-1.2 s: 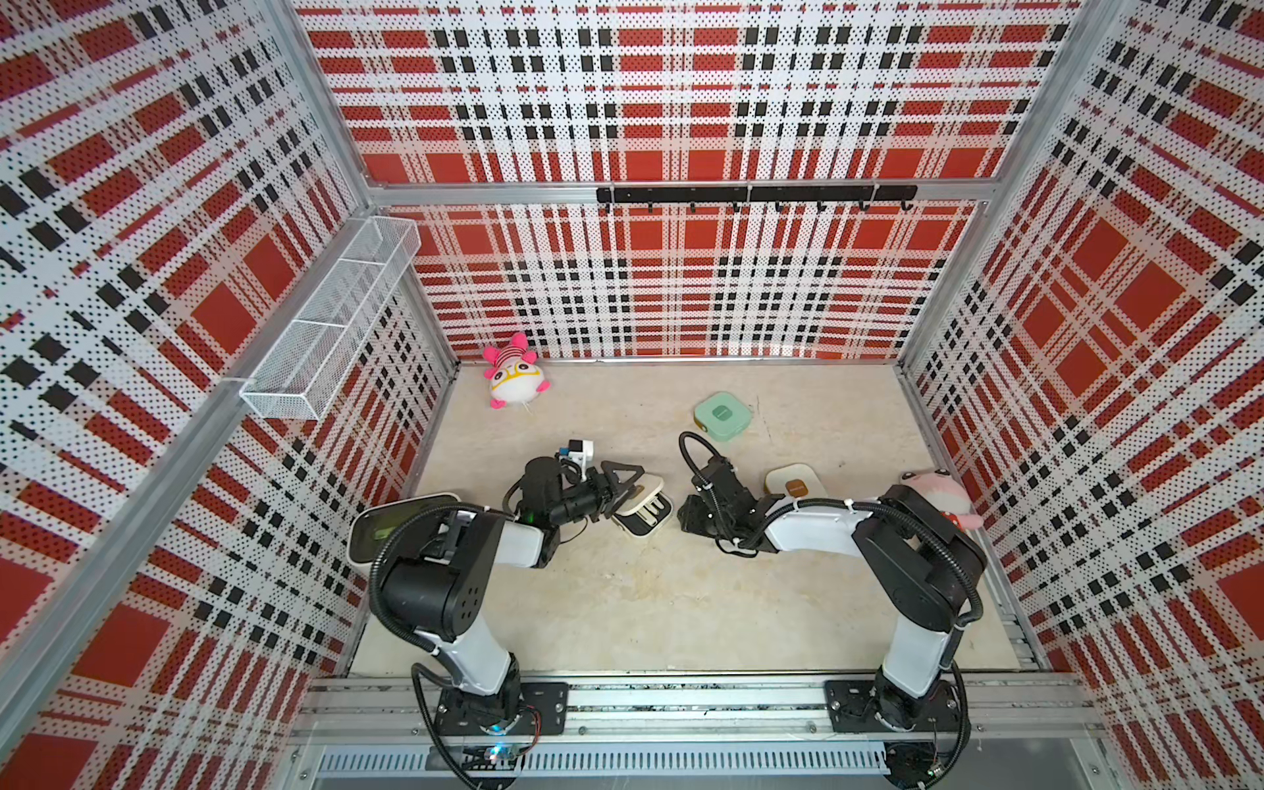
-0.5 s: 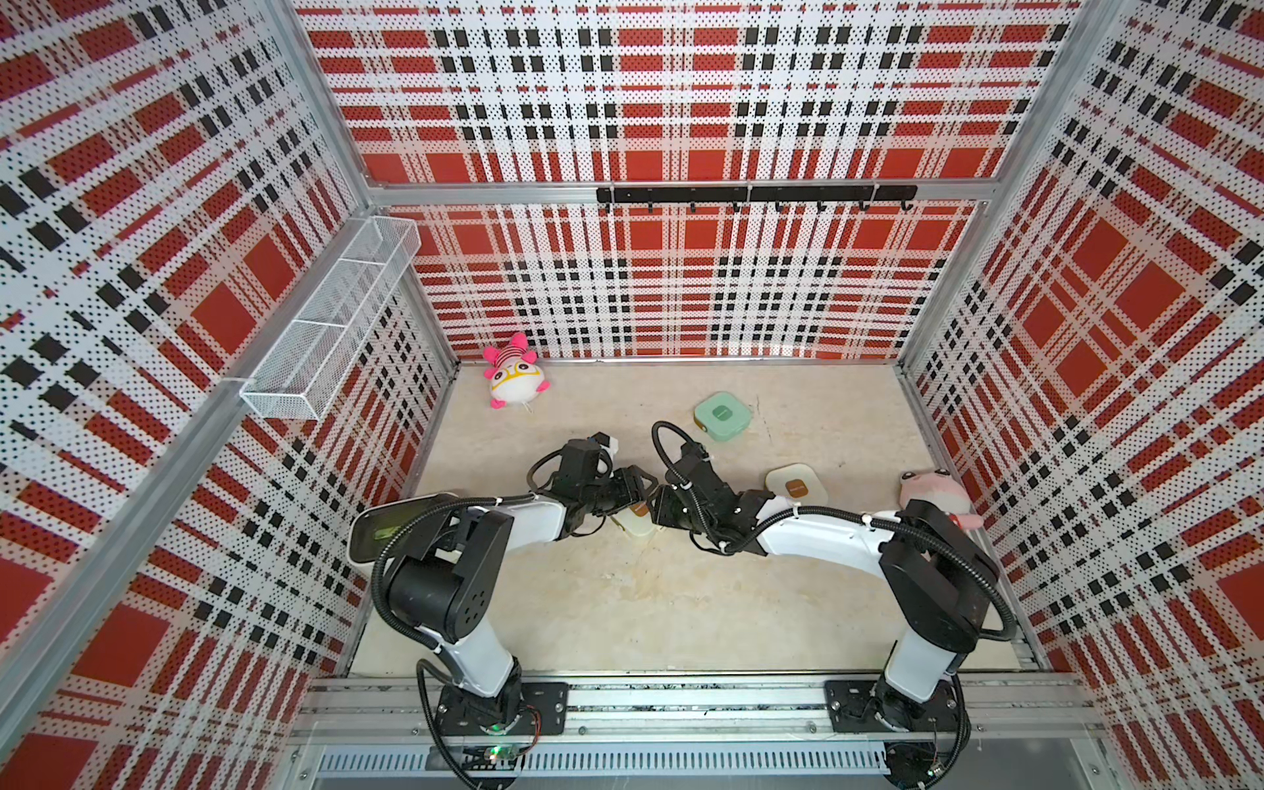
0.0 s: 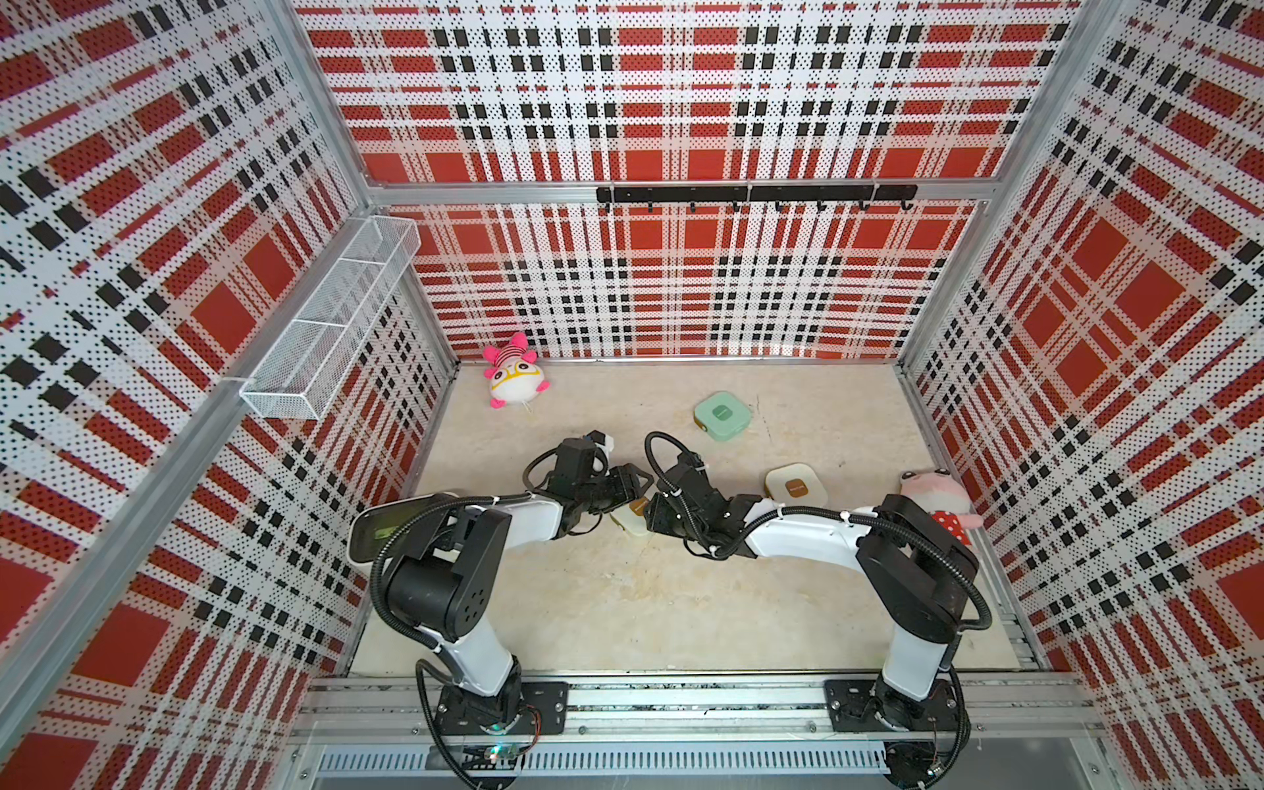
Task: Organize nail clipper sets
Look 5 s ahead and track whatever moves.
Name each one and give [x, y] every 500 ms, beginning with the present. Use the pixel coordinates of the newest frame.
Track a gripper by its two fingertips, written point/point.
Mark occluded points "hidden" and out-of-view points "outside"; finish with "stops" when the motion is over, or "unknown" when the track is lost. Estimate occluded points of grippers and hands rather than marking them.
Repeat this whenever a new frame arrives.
cream nail clipper case: [638, 512] [638, 512] [637, 511] [636, 510] [637, 510] [639, 510] [641, 510] [646, 512] [648, 507] [651, 487] [653, 466]
robot's left gripper: [629, 490]/[650, 480] [628, 489]/[649, 479] [628, 489]/[649, 480] [603, 490]/[629, 477] [618, 486]/[643, 475] [621, 488]/[646, 479] [624, 493]/[648, 483] [628, 497]/[652, 486] [582, 456]/[606, 440] [562, 457]/[587, 440] [544, 417]/[584, 400]
robot's right gripper: [644, 512]/[660, 516] [647, 522]/[665, 527] [643, 522]/[663, 527] [642, 524]/[663, 529] [641, 522]/[661, 528] [641, 521]/[661, 527] [647, 518]/[666, 526] [653, 519]/[674, 528] [647, 548]/[680, 544] [641, 527]/[670, 523] [650, 473]/[682, 470]

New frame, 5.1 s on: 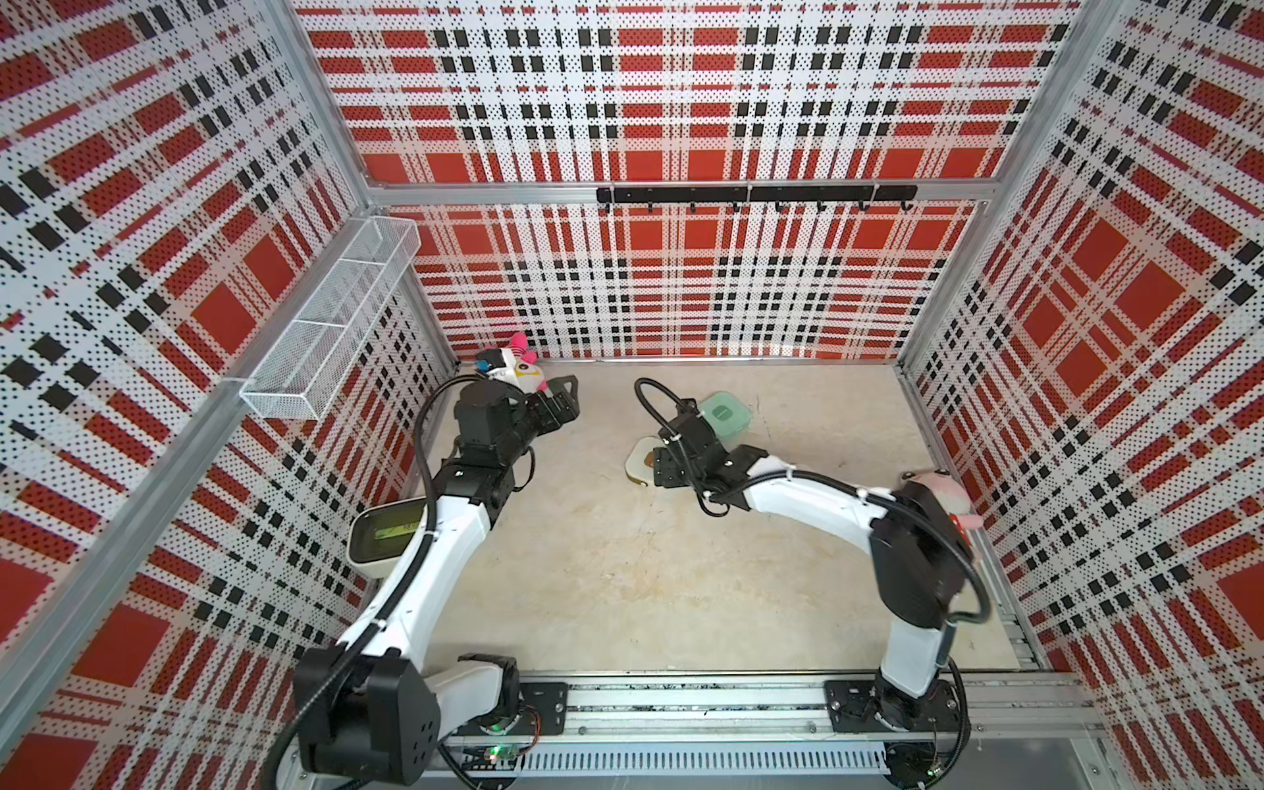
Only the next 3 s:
robot's left gripper: [530, 396]/[573, 379] [475, 391]/[526, 377] [488, 459]/[538, 444] [476, 473]/[525, 455] stops
robot's right gripper: [658, 459]/[693, 456] [746, 410]/[803, 407] [836, 476]/[889, 482] [842, 471]/[894, 476] [825, 464]/[875, 462] stops

